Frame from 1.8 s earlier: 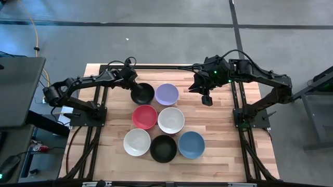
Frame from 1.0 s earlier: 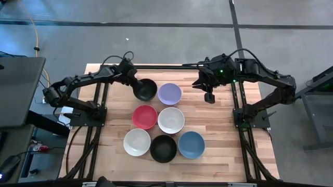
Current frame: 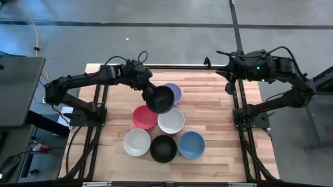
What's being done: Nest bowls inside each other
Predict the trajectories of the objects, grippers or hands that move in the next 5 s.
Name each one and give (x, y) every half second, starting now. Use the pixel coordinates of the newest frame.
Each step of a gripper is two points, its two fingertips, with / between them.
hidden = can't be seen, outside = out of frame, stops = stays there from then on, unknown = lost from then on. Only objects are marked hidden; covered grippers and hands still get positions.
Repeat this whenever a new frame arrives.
black bowl: (160, 99) (169, 110) (172, 115) (172, 116) (172, 119) stops
robot's left gripper: (157, 89)/(157, 89) (168, 99)/(168, 99) (170, 102)/(170, 102) (170, 104)/(170, 104) (172, 103)/(173, 106) (163, 83)/(165, 87) (159, 80)/(161, 82) (160, 83)/(161, 85) (160, 85)/(162, 88) (161, 86)/(161, 86) (162, 82)/(162, 82)
robot's right gripper: (215, 72)/(216, 70) (216, 72)/(216, 70) (219, 74)/(219, 72) (219, 74)/(219, 72) (218, 74)/(219, 72) (218, 74)/(219, 72) (213, 75)/(213, 73) (209, 76)/(209, 75) stops

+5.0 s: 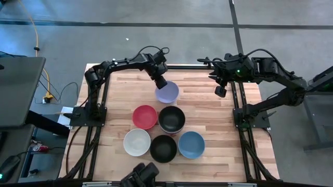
purple bowl: (167, 92) (168, 89) (170, 99) (171, 109) (173, 119) stops
robot's left gripper: (162, 82)/(162, 82) (164, 78)/(164, 78) (167, 90)/(167, 90) (172, 102)/(172, 102) (173, 106)/(173, 106) (172, 107)/(172, 107) (174, 104)/(174, 107) (162, 104)/(161, 109) (151, 102)/(151, 107) (144, 100)/(145, 105) (142, 103)/(143, 108)

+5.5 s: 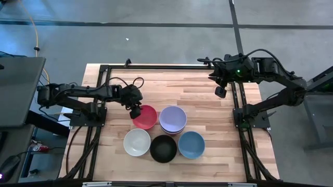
red bowl: (145, 117) (145, 117) (146, 118) (145, 118) (144, 116) (147, 103) (156, 105) (166, 110) (172, 114) (172, 117) (172, 118)
robot's left gripper: (142, 104)/(143, 109) (142, 105)/(142, 108) (142, 107)/(143, 109) (143, 109)/(143, 109) (143, 107)/(143, 107) (145, 93)/(145, 93) (159, 90)/(159, 90) (174, 100)/(174, 100) (173, 102)/(173, 102) (173, 106)/(173, 106) (174, 106)/(174, 109)

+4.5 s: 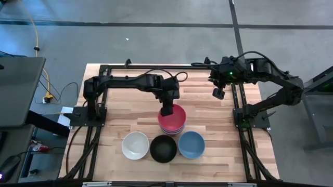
blue bowl: (191, 144) (191, 144) (191, 144) (191, 144) (191, 144) (191, 144) (192, 144) (192, 144) (192, 144) (193, 142) (197, 135)
robot's left gripper: (173, 106)/(173, 106) (174, 106)/(174, 109) (169, 104)/(169, 111) (157, 107)/(156, 114) (142, 94)/(141, 103) (127, 92)/(129, 101) stops
robot's right gripper: (208, 80)/(209, 78) (208, 80)/(209, 78) (209, 80)/(210, 79) (213, 106)/(213, 105) (203, 123)/(202, 120) (199, 127)/(200, 123) (196, 135)/(197, 131) (196, 134)/(196, 133) (196, 133)/(196, 133) (195, 130)/(195, 130) (201, 122)/(201, 122)

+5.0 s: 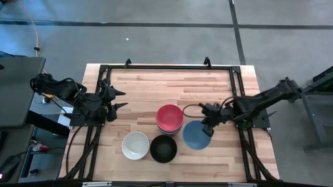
blue bowl: (197, 135) (189, 116) (173, 117) (172, 117) (170, 116) stops
robot's left gripper: (126, 94)/(128, 103) (128, 95)/(129, 104) (128, 98)/(129, 106) (126, 98)/(127, 106) (125, 97)/(127, 105) (125, 98)/(127, 106) (125, 98)/(127, 106) (125, 102)/(126, 110) (127, 117)/(127, 124) (132, 128)/(132, 134) (133, 131)/(134, 137)
robot's right gripper: (201, 122)/(201, 122) (195, 103)/(195, 103) (178, 103)/(178, 103) (175, 97)/(175, 97) (173, 102)/(173, 102) (173, 105)/(173, 105) (172, 105)/(172, 105) (171, 107)/(172, 103) (177, 103)/(177, 97) (188, 104)/(187, 98) (191, 108)/(190, 101)

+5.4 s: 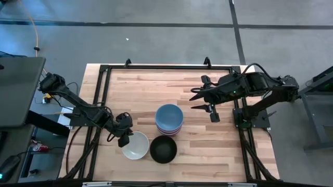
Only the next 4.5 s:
white bowl: (135, 145) (134, 143) (135, 137) (140, 127) (149, 118) (163, 111) (168, 112) (170, 114) stops
robot's left gripper: (133, 133)/(133, 134) (135, 131)/(135, 131) (136, 124)/(136, 124) (138, 112)/(138, 112) (150, 103)/(150, 103) (165, 97)/(165, 97) (170, 99)/(170, 99) (171, 101)/(171, 101) (170, 102)/(170, 102) (171, 104)/(171, 104)
robot's right gripper: (191, 108)/(190, 101) (191, 108)/(190, 101) (192, 108)/(190, 101) (192, 108)/(191, 102) (193, 108)/(191, 102) (194, 109)/(193, 102) (195, 109)/(193, 103) (195, 109)/(194, 103) (195, 110)/(194, 103) (197, 114)/(195, 108)

